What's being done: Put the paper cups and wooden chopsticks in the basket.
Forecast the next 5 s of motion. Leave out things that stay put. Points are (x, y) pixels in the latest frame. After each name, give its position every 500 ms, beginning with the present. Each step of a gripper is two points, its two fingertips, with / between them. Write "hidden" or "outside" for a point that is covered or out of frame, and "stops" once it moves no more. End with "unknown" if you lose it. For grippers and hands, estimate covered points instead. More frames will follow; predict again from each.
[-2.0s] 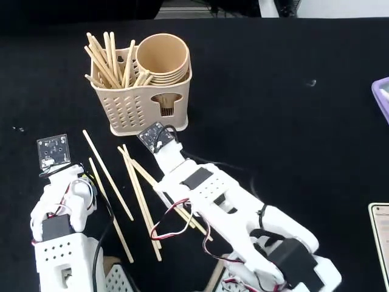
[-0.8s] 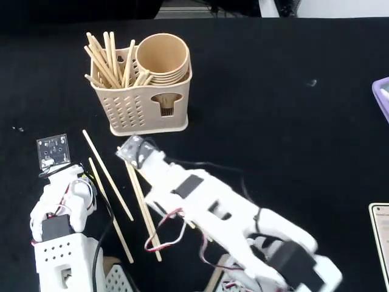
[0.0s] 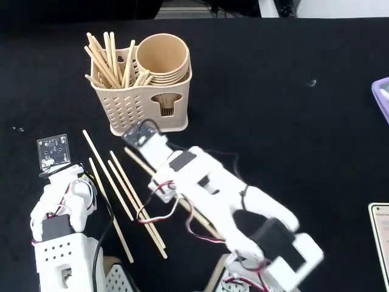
wooden chopstick: (108, 175) (108, 175) (108, 175) (108, 175) (108, 175) (108, 175) (108, 175) (108, 175) (107, 176) (106, 176) (99, 179)
wooden chopstick: (165, 186) (160, 166) (135, 112) (109, 58) (99, 29) (112, 69) (115, 79) stops
wooden chopstick: (179, 200) (174, 179) (145, 125) (116, 71) (104, 43) (123, 80) (128, 91) stops
left gripper: (78, 182)/(85, 179) (78, 182)/(85, 179) (78, 182)/(85, 179) (78, 182)/(85, 179) (78, 182)/(85, 179) (78, 182)/(85, 179) (67, 180)/(77, 176) (70, 179)/(84, 174) (78, 178)/(96, 173) (85, 178)/(107, 172) (92, 175)/(99, 173)
right gripper: (165, 192)/(171, 186) (162, 173)/(168, 167) (132, 113)/(139, 108) (102, 53)/(110, 48) (91, 23)/(100, 19) (101, 32)/(118, 20) (151, 136)/(163, 127) (166, 164)/(176, 157) (169, 168)/(178, 161) (173, 171)/(181, 165) (173, 171)/(181, 165)

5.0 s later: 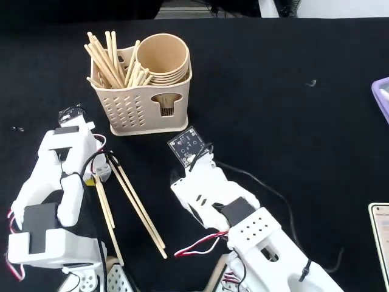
wooden chopstick: (99, 179) (93, 178) (82, 181) (67, 152) (60, 137) (84, 173) (90, 181) (90, 181) (93, 181) (85, 163) (69, 115)
wooden chopstick: (106, 212) (100, 210) (89, 210) (95, 200) (100, 192) (100, 191) (105, 187) (105, 187) (105, 188) (89, 176) (75, 129)
left gripper: (92, 175)/(99, 173) (86, 173)/(93, 171) (76, 171)/(83, 169) (61, 144)/(68, 142) (54, 130)/(61, 128) (79, 166)/(86, 164) (83, 173)/(95, 170) (74, 169)/(97, 164) (87, 173)/(103, 168) (79, 154)/(87, 152) (63, 108)/(72, 106)

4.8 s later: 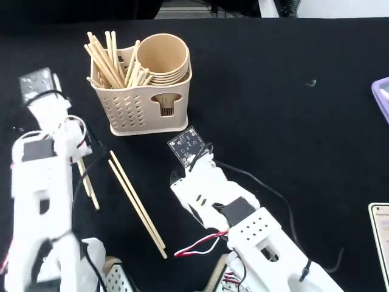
wooden chopstick: (73, 139) (63, 81) (64, 29) (87, 18) (96, 44) (110, 75) (111, 76) stops
wooden chopstick: (78, 153) (69, 91) (69, 37) (91, 25) (100, 49) (113, 76) stops
wooden chopstick: (138, 200) (138, 200) (138, 200) (138, 200) (138, 200) (138, 200) (138, 200) (138, 200) (141, 198) (145, 195) (149, 193)
wooden chopstick: (137, 209) (137, 209) (137, 209) (137, 209) (137, 209) (137, 209) (137, 209) (137, 209) (143, 206) (153, 202) (160, 199)
left gripper: (66, 130)/(74, 127) (58, 77)/(69, 73) (59, 27)/(72, 23) (81, 8)/(92, 6) (78, 17)/(89, 16) (72, 42)/(84, 40) (66, 96)/(76, 94) (61, 151)/(69, 148) (59, 172)/(66, 169) stops
right gripper: (173, 171)/(181, 165) (173, 171)/(181, 165) (173, 171)/(181, 165) (173, 171)/(181, 165) (173, 171)/(181, 165) (168, 178)/(177, 172) (156, 197)/(167, 187) (144, 216)/(157, 202) (145, 218)/(156, 206) (153, 209)/(160, 200) (158, 204)/(163, 197)

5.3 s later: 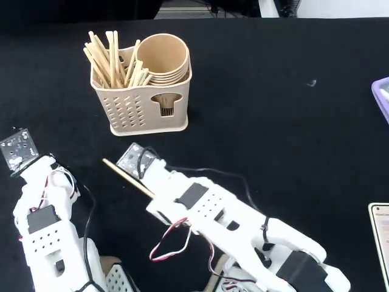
wooden chopstick: (150, 194) (159, 200) (159, 200) (145, 147) (131, 95) (118, 49) (106, 32) (108, 47) (124, 88) stops
wooden chopstick: (161, 200) (166, 202) (165, 203) (148, 151) (130, 100) (113, 54) (102, 35) (106, 50) (122, 90) stops
left gripper: (59, 173)/(66, 170) (59, 174)/(66, 171) (59, 174)/(66, 171) (59, 174)/(67, 171) (60, 175)/(67, 172) (60, 175)/(67, 172) (60, 175)/(67, 172) (60, 175)/(67, 172) (60, 175)/(67, 172) (68, 175)/(75, 172) (78, 173)/(86, 171)
right gripper: (158, 204)/(164, 197) (160, 205)/(169, 195) (158, 203)/(164, 196) (143, 158)/(152, 151) (128, 113)/(139, 106) (111, 67)/(124, 59) (95, 27)/(107, 21) (97, 33)/(109, 27) (120, 55)/(134, 46) (178, 133)/(185, 130) (207, 156)/(213, 153)

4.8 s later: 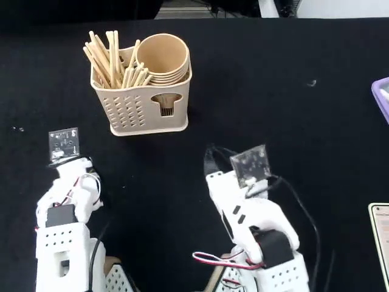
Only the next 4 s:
left gripper: (80, 174)/(88, 172) (75, 171)/(83, 169) (90, 184)/(98, 183) (97, 194)/(104, 193) stops
right gripper: (207, 149)/(213, 146) (207, 167)/(213, 164) (238, 183)/(245, 181) (254, 192)/(261, 192) stops

